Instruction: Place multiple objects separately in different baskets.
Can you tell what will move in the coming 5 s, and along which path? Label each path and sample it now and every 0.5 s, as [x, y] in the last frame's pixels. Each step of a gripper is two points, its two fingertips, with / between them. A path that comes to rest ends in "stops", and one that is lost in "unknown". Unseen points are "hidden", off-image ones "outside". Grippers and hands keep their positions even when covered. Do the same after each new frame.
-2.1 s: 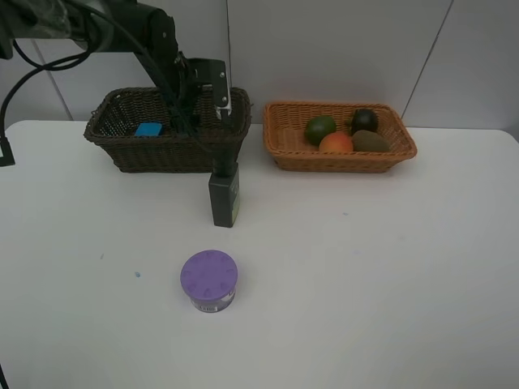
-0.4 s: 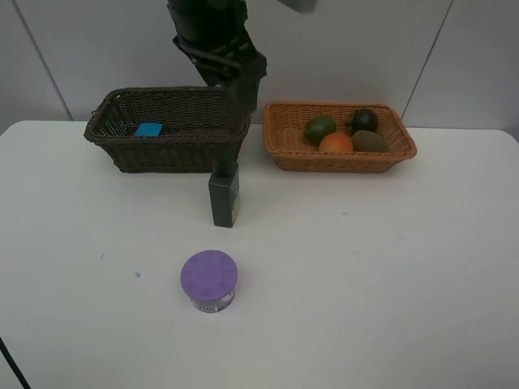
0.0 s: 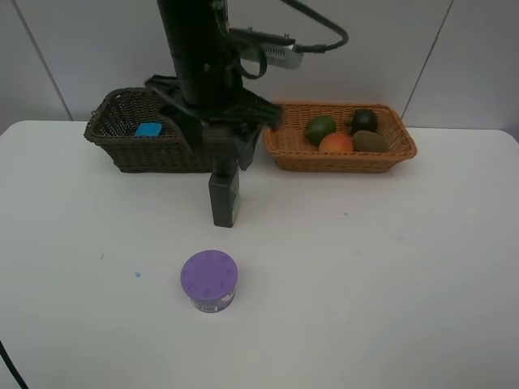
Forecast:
dark green bottle: [225, 191] [225, 191] [225, 191] [225, 191] [225, 191] [225, 191] [225, 191] [225, 190] [222, 168] [204, 107] [185, 62]
black robot gripper: [195, 152]/[245, 169] [199, 155]/[252, 159] [193, 165]/[245, 173] [196, 175]/[246, 182] [199, 185]/[246, 191] [200, 193]/[246, 200] [211, 196]/[235, 199] [211, 195]/[235, 198] [207, 173]/[233, 176] [190, 112]/[216, 114] [170, 67]/[196, 68]

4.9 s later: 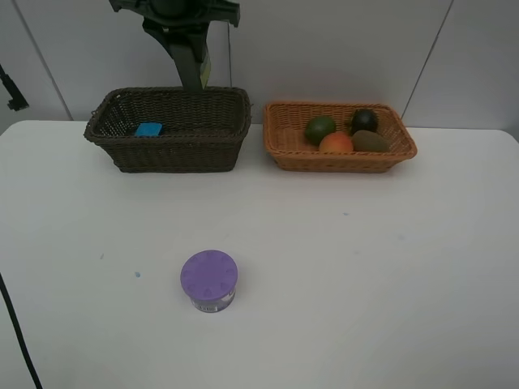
dark green bottle: [190, 55] [168, 91] [164, 108] [157, 114] [149, 122] [149, 122] [149, 122] [149, 122] hidden hidden hidden
black robot gripper: [175, 61]/[201, 62] [153, 93]/[178, 95] [150, 107]/[173, 110] [144, 105]/[177, 111] [141, 105]/[187, 113] [147, 100]/[194, 106] [171, 99]/[215, 109] [218, 128]/[256, 153] [215, 176]/[237, 216] [184, 236]/[185, 289] [191, 246]/[187, 301]

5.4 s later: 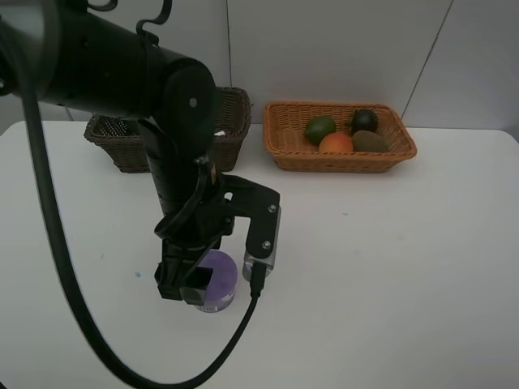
black robot gripper: [203, 250]/[195, 304] [210, 256]/[201, 305] [210, 255]/[201, 303] [208, 255]/[197, 303] [206, 257]/[196, 306] [207, 258]/[198, 308] [205, 259]/[202, 310] [205, 256]/[201, 304] [206, 258]/[200, 307] stops

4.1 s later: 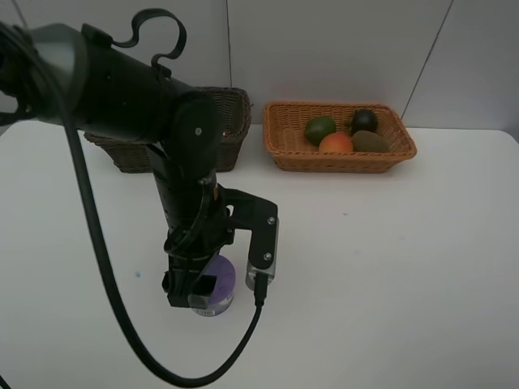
round container with purple lid: [208, 284] [208, 285] [207, 286] [207, 286] [206, 286] [205, 286] [207, 285] [208, 286] [211, 284] [211, 279] [209, 262]
black robot gripper: [206, 259]/[200, 308] [205, 260]/[196, 309] [203, 261]/[192, 310] [196, 259]/[184, 309] [190, 260]/[174, 310] [189, 265]/[173, 315] [198, 263]/[183, 312] [205, 268]/[190, 314] [208, 268]/[193, 312] [208, 264]/[194, 307] [205, 247]/[192, 290]

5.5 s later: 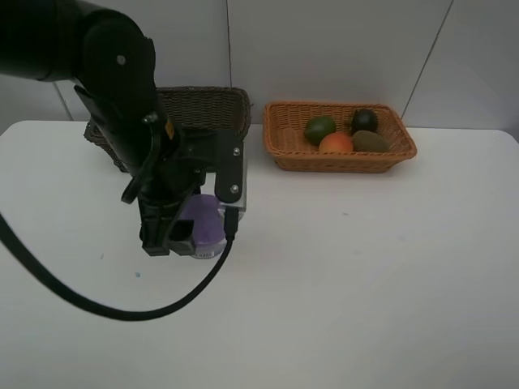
round container with purple lid: [203, 225] [192, 163] [182, 100] [183, 93] [193, 96] [195, 104] [193, 119] [190, 134] stops
black robot gripper: [195, 212]/[186, 254] [183, 154]/[178, 190] [171, 95]/[170, 126] [173, 86]/[177, 114] [182, 89]/[190, 115] [185, 96]/[195, 122] [177, 99]/[193, 124] [167, 102]/[190, 126] [154, 81]/[176, 104] outside outside

